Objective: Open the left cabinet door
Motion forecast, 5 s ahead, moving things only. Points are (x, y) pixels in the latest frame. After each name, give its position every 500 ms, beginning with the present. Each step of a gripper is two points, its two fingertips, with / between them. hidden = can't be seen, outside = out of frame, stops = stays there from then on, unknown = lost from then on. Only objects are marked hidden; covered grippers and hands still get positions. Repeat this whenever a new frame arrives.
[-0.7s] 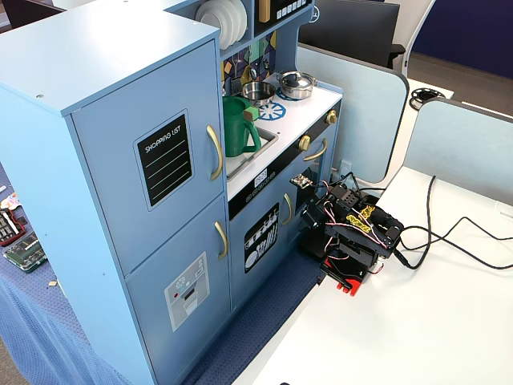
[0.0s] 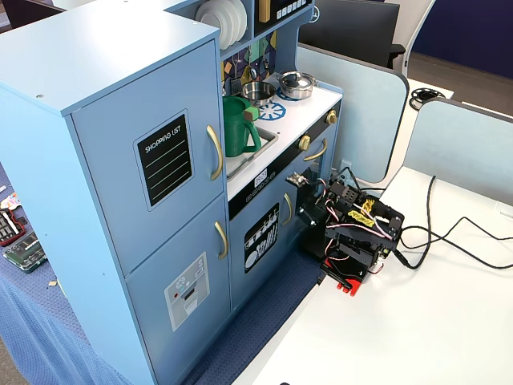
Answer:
blue cabinet door with shopping list: (159, 156) (159, 156) (159, 156) (159, 156) (160, 156) (164, 159) (171, 163) (172, 164) (172, 164) (174, 164) (181, 172)
black robot gripper: (295, 213)/(297, 229) (273, 192)/(274, 207) (251, 170)/(250, 186) (232, 154)/(230, 169) (222, 158)/(222, 174) (219, 166)/(221, 183) (232, 172)/(235, 192) (248, 161)/(249, 178) (252, 146)/(250, 159) (242, 152)/(241, 170) (249, 168)/(250, 188)

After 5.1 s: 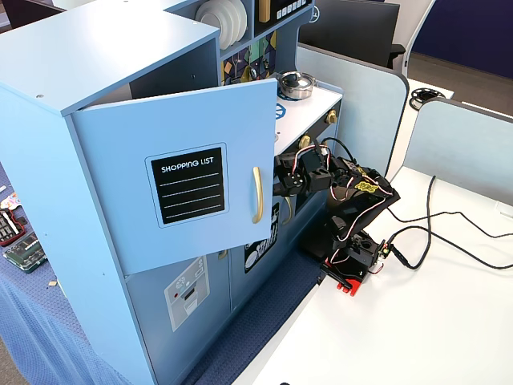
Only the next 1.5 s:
black robot gripper: (250, 172)/(252, 192) (258, 167)/(257, 184) (268, 173)/(265, 187) (283, 212)/(282, 225)

